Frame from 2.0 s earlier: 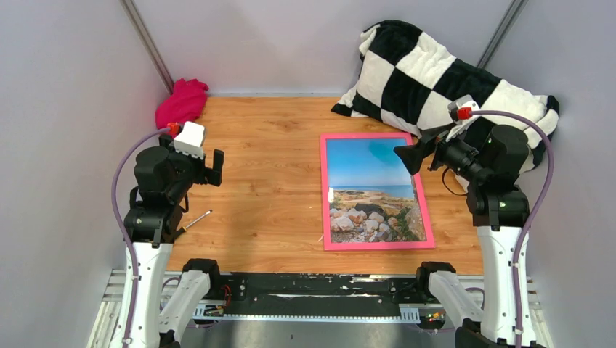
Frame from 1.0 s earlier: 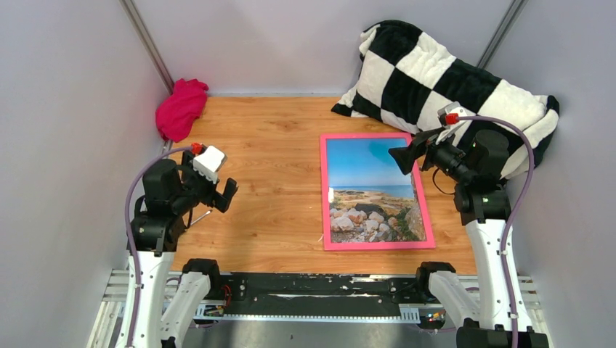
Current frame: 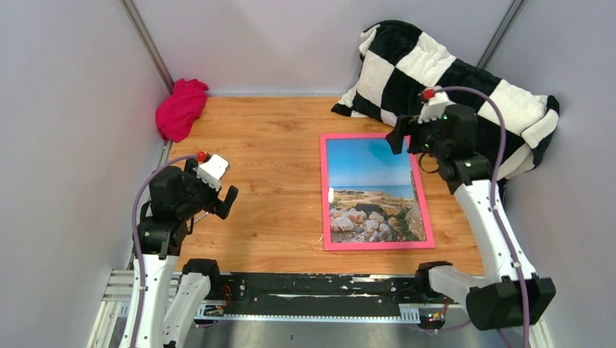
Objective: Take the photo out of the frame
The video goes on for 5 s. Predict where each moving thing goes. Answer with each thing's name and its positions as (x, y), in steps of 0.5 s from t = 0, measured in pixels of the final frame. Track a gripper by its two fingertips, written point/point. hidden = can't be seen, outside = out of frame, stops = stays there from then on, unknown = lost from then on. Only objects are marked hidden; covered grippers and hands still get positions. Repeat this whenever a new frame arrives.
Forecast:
robot's left gripper: (210, 176)/(237, 194) (210, 181)/(236, 198) (208, 181)/(235, 199) (208, 181)/(235, 199) (207, 180)/(234, 198) (207, 180)/(234, 197) (207, 180)/(234, 197) (207, 180)/(234, 197) (210, 179)/(237, 197) (231, 162)/(256, 174) (267, 145)/(288, 150)
robot's right gripper: (387, 136)/(411, 131) (336, 164)/(357, 155) (319, 174)/(340, 167) (319, 178)/(333, 174) (319, 182)/(332, 179) (320, 184)/(331, 182) (320, 187)/(331, 184) (321, 187)/(330, 185) (323, 186)/(328, 186) (323, 182)/(328, 182) (318, 174)/(323, 173)

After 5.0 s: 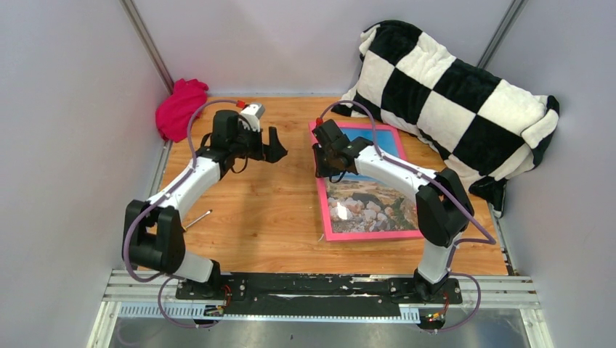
pink picture frame: (365, 178) (360, 174) (359, 172) (359, 170) (357, 166) (356, 162) (355, 161) (354, 161) stops
robot's left gripper: (266, 146)/(287, 152) (293, 149)/(310, 147) (306, 145)/(322, 142) (313, 146)/(323, 141) (315, 139)/(321, 135) (315, 132)/(319, 129) (314, 128)/(317, 125) stops
robot's right gripper: (318, 174)/(323, 173) (315, 172)/(319, 171) (315, 170)/(319, 169) (316, 168)/(320, 167) (318, 158)/(322, 157) (316, 151)/(320, 150) (312, 145)/(330, 139) (307, 155)/(325, 139) (314, 161)/(329, 145) (316, 162)/(326, 150) (320, 154)/(323, 150)

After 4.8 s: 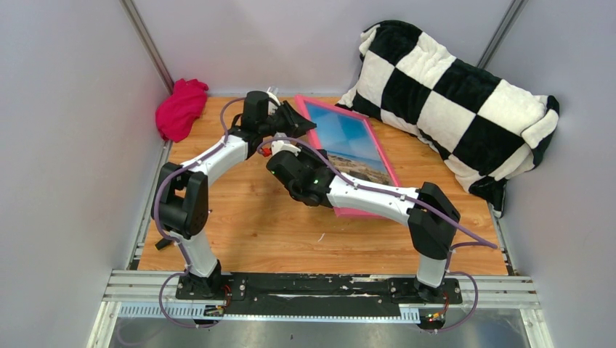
pink picture frame: (352, 160) (346, 156) (335, 153) (334, 150) (348, 148) (355, 148) (346, 154) (336, 160) (329, 162) (323, 162) (318, 162)
robot's left gripper: (312, 128)/(316, 125) (305, 125)/(313, 117) (247, 98)/(260, 86) (209, 127)/(235, 124) (195, 164)/(224, 171) (201, 171)/(228, 181) (205, 182)/(231, 191) stops
robot's right gripper: (319, 155)/(323, 151) (320, 151)/(323, 147) (315, 140)/(319, 136) (316, 131)/(321, 127) (354, 118)/(360, 117) (376, 117)/(382, 117) (375, 127)/(381, 128) (367, 141)/(372, 142) (365, 146)/(369, 147) (363, 150)/(367, 152) (357, 155)/(361, 158)

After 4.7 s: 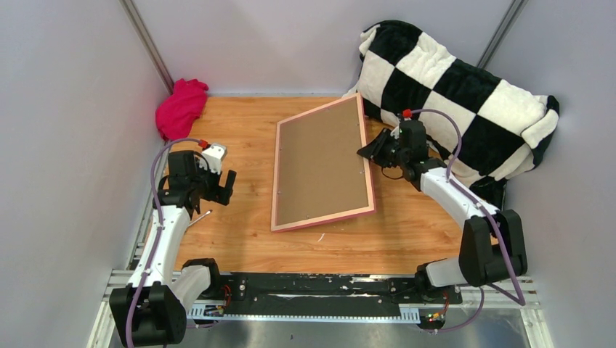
pink picture frame: (321, 162) (316, 163) (311, 164) (306, 165) (302, 166) (300, 167) (299, 170) (299, 174) stops
robot's right gripper: (360, 151)/(364, 154) (357, 156)/(360, 158) (352, 158)/(355, 161) (346, 163)/(350, 165) (342, 165)/(345, 167) (340, 166)/(344, 168) (340, 170)/(344, 172) (340, 175)/(347, 178) (339, 172)/(352, 179) (349, 139)/(371, 138) (364, 152)/(385, 132)

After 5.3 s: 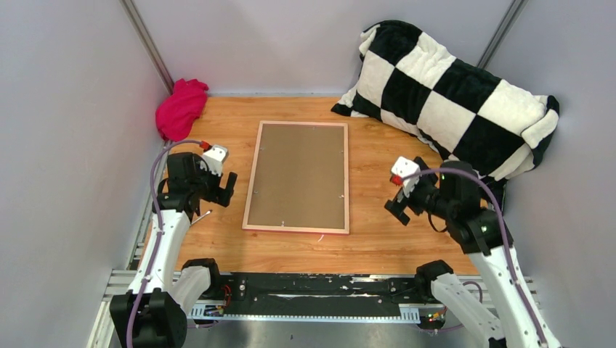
black and yellow screwdriver: (183, 229) hidden hidden hidden hidden hidden (194, 197) (247, 149) (288, 118) (299, 121) (307, 132)
robot's left gripper: (207, 180)/(233, 191) (189, 191)/(215, 205) (177, 222)/(200, 240) (172, 229)/(195, 242) (171, 226)/(191, 238) (181, 236)/(185, 239) (197, 198)/(198, 199) (258, 123)/(259, 124) (295, 118)/(295, 119) (304, 129)/(305, 130) (312, 140)/(313, 141)
robot's right gripper: (386, 203)/(404, 176) (385, 213)/(400, 185) (384, 213)/(399, 184) (384, 213)/(399, 185) (384, 213)/(400, 184) (386, 212)/(401, 183) (376, 190)/(393, 160) (342, 164)/(355, 137) (310, 160)/(318, 141) (310, 164)/(311, 145) (301, 171)/(300, 158)

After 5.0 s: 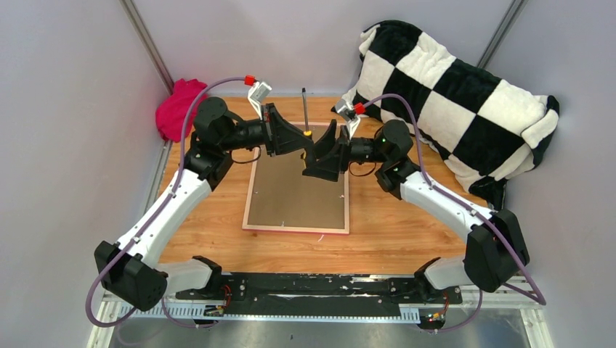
black and yellow screwdriver: (307, 132) (315, 142) (331, 169) (341, 194) (337, 199) (334, 193) (334, 193) (334, 194) (333, 190) (330, 188) (326, 189)
robot's left gripper: (312, 140)/(313, 141) (282, 117)/(289, 134) (263, 106)/(281, 121) (296, 144)/(305, 169) (311, 164)/(315, 190) (322, 176)/(324, 199) (326, 179)/(327, 197) (324, 181)/(325, 188) (322, 190)/(322, 190) (325, 180)/(325, 194) (330, 186)/(331, 196)
robot's right gripper: (302, 170)/(300, 156) (311, 173)/(312, 166) (346, 192)/(347, 184) (360, 212)/(361, 204) (359, 218)/(358, 210) (353, 209)/(353, 201) (354, 212)/(354, 204) (355, 212)/(354, 204) (359, 199)/(359, 191) (355, 197)/(356, 189) (351, 200)/(351, 192)

